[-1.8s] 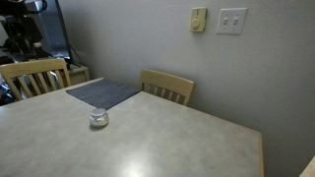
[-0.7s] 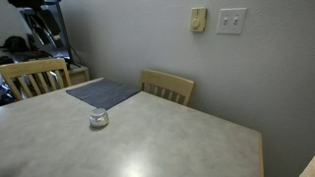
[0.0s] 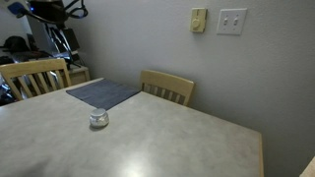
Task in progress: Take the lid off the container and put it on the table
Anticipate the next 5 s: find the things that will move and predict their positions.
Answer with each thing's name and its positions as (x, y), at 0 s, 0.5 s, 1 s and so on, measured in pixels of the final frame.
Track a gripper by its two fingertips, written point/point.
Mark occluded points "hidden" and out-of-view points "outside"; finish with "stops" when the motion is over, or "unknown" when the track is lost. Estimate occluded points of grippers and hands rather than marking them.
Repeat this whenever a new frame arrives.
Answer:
gripper: (77, 59)/(64, 51) (79, 60)/(67, 52) (100, 78)/(91, 69) (101, 92)/(94, 83) (102, 93)/(95, 85) (100, 104)/(93, 95) (95, 119)/(89, 108) (96, 120)/(89, 110) (100, 119)/(93, 110) stops

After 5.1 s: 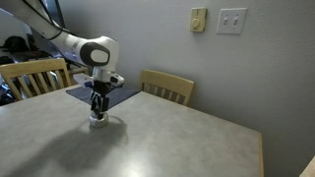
round silver lid: (98, 113) (98, 113) (98, 113) (98, 113) (98, 113) (98, 113) (98, 113) (98, 112) (96, 111) (96, 105) (100, 100)
gripper: (100, 118)/(93, 110) (101, 117)/(94, 110) (102, 115)/(95, 108) (106, 114)/(99, 107) (104, 117)/(97, 110) (103, 117)/(97, 110) (101, 117)/(96, 111) (101, 117)/(96, 111) (100, 114)/(95, 109) (99, 109)/(94, 103) (106, 101)/(100, 95)

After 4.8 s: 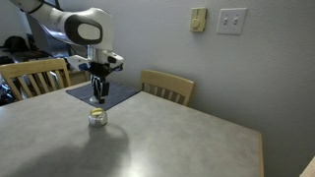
round silver lid: (96, 100) (105, 100) (112, 111) (118, 118) (124, 123) (129, 126) (135, 127) (138, 129) stops
gripper: (102, 103)/(97, 98) (112, 103)/(106, 97) (118, 116)/(113, 107) (122, 131)/(118, 120) (126, 133)/(121, 124) (134, 130)/(130, 121) (138, 133)/(134, 124) (141, 135)/(137, 126) (142, 135)/(138, 124) (137, 128)/(132, 116) (119, 111)/(114, 101)

